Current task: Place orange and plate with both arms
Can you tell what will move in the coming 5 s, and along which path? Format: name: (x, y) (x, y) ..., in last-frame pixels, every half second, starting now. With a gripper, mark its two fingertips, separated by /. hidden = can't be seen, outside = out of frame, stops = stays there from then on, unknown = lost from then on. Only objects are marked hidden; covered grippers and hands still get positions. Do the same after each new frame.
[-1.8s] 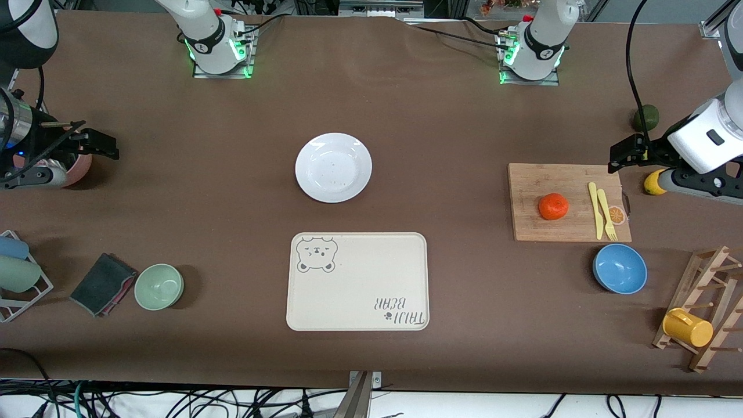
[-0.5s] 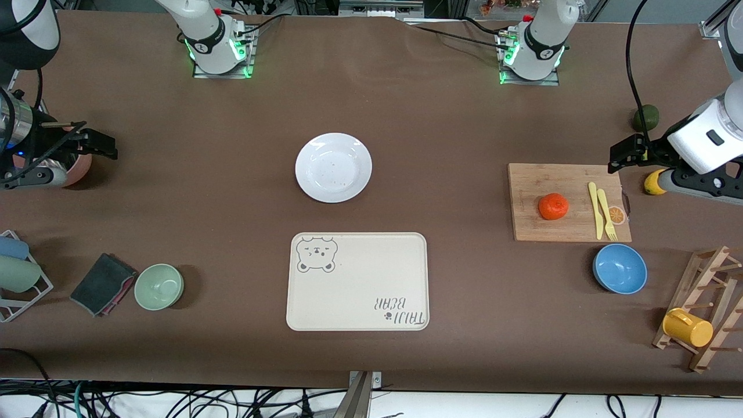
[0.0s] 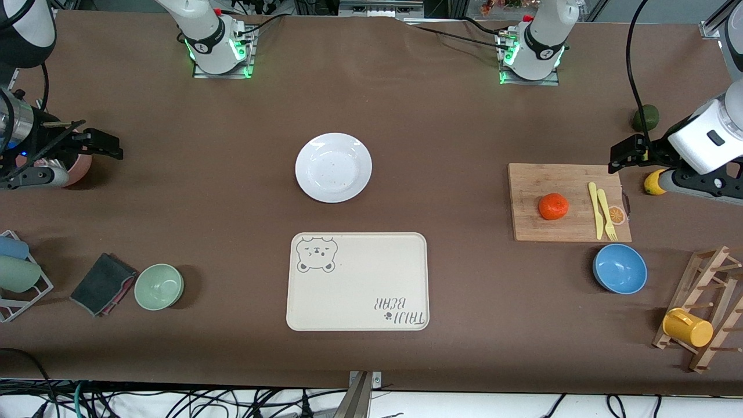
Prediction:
orange: (554, 207) (554, 207) (554, 207) (554, 207) (554, 207) (554, 207) (548, 213) (504, 215) (418, 194) (341, 166) hidden
robot's left gripper: (611, 169)/(657, 179) (612, 171)/(658, 181) (609, 176)/(654, 185) (577, 203)/(614, 208) (553, 205)/(586, 208) (539, 199)/(569, 201) (537, 204)/(559, 206) (496, 212)/(520, 211) (394, 188)/(417, 184) (327, 159)/(348, 156) (319, 165)/(348, 160)

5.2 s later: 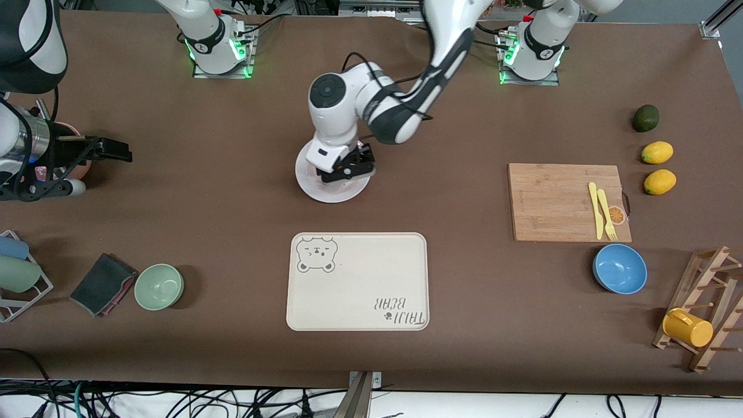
robot's left gripper: (331, 174)/(362, 166) (433, 210)/(470, 203) (533, 243)/(569, 235) (591, 249)/(627, 240) (650, 222)/(692, 220) (628, 185)/(672, 191) (628, 166)/(675, 176) stops
robot's right gripper: (88, 161)/(129, 158) (85, 165)/(127, 162) (137, 185)/(170, 181) (202, 187)/(225, 183) (267, 178)/(287, 176) (286, 174)/(303, 172) (295, 173)/(309, 171) (298, 173)/(312, 169) (304, 172)/(311, 169) stops

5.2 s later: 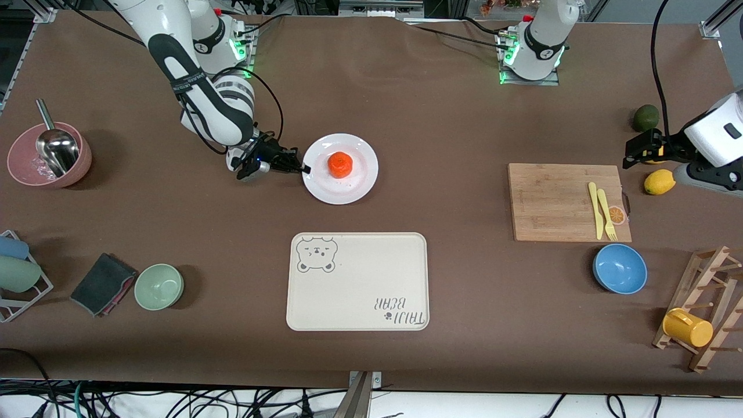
orange: (340, 165) (340, 181) (345, 207) (348, 235) (344, 260) stops
white plate: (340, 168) (338, 185) (341, 210) (344, 236) (338, 261) stops
robot's right gripper: (309, 171)/(310, 170) (307, 183)/(308, 183) (307, 203)/(308, 202) (307, 233)/(308, 233) (304, 258)/(305, 258) (306, 259)/(307, 259) (304, 258)/(311, 257) (278, 257)/(295, 248) (192, 219)/(211, 203) (113, 167)/(149, 159) (57, 130)/(99, 127)

